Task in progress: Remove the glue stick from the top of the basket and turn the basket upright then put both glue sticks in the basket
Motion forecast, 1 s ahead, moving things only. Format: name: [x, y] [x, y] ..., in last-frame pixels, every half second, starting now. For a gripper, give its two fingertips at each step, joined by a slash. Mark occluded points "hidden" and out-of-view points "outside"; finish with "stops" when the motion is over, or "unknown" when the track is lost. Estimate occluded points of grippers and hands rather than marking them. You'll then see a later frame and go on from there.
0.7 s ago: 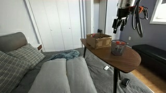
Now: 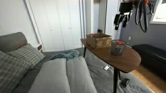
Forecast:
gripper: [124, 27]/[117, 30] [127, 28]/[118, 30] [128, 29]/[119, 30]

